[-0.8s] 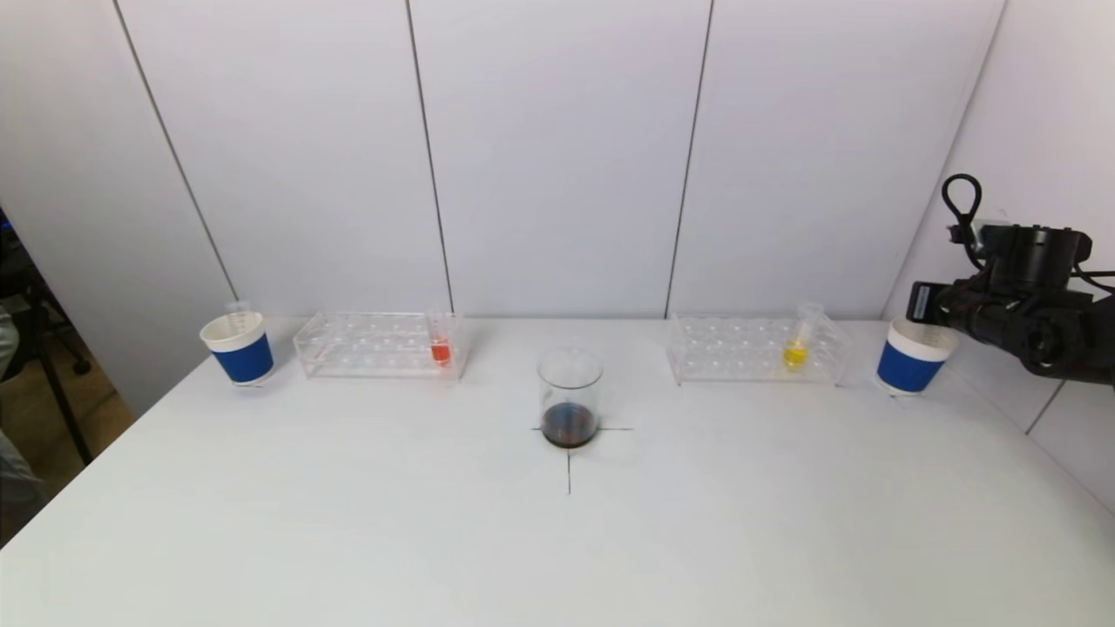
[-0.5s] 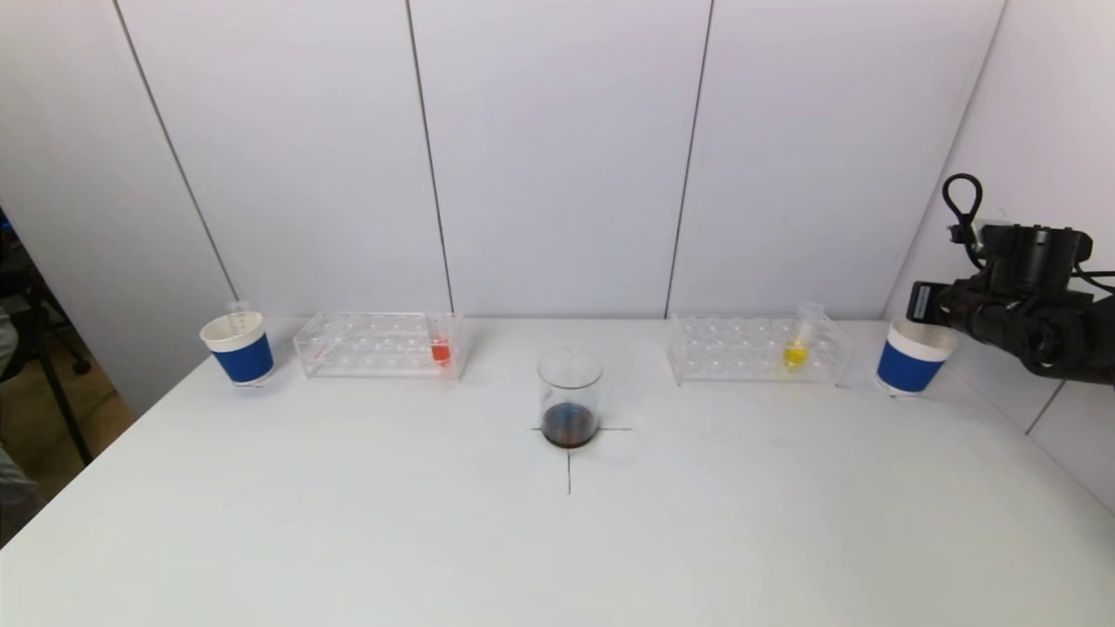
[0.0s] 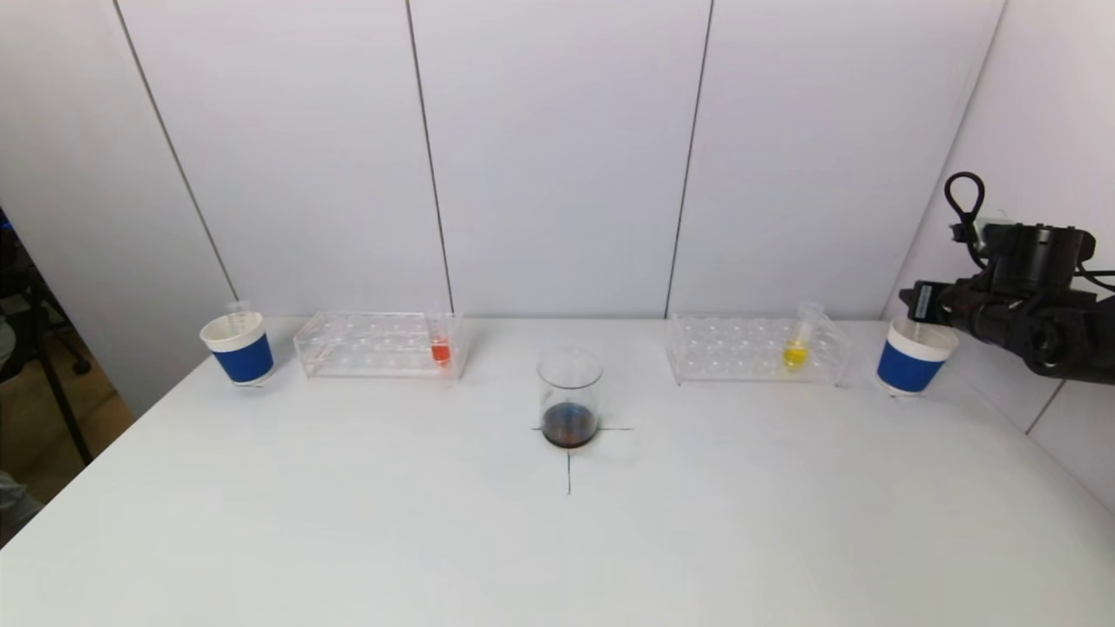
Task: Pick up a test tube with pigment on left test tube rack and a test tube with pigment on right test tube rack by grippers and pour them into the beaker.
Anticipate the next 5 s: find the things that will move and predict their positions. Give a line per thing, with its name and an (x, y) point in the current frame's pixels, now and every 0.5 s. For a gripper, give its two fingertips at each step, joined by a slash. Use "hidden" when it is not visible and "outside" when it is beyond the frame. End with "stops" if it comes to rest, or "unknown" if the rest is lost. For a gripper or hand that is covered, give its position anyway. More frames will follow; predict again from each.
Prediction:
robot's right gripper: (910, 286)/(960, 292) (897, 282)/(977, 292) (903, 259)/(987, 267) (917, 233)/(1016, 238) (1014, 255)/outside (1093, 379)/outside outside outside outside outside outside

